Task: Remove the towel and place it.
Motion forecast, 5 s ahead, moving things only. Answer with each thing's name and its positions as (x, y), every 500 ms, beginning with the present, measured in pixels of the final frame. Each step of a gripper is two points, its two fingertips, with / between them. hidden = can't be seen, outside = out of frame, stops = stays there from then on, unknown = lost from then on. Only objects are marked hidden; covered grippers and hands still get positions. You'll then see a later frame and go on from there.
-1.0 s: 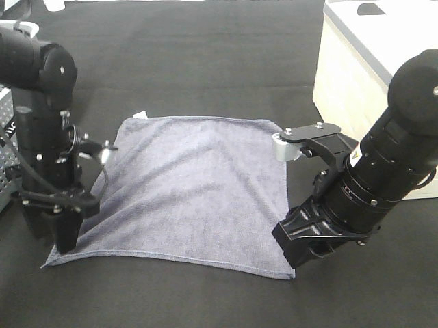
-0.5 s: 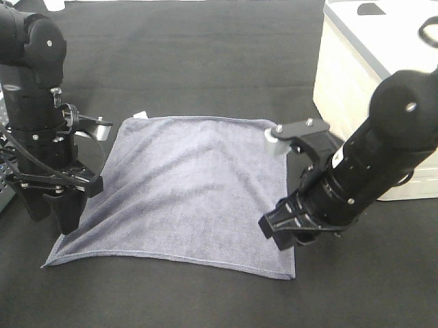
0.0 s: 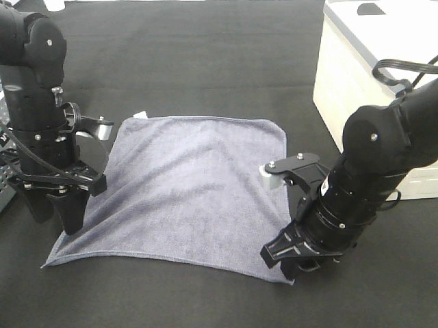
right gripper: (289, 279)/(307, 270) (306, 293)/(328, 279) (319, 248)/(352, 234) (329, 173)/(376, 161) (340, 98)/(401, 87) outside outside outside outside outside outside

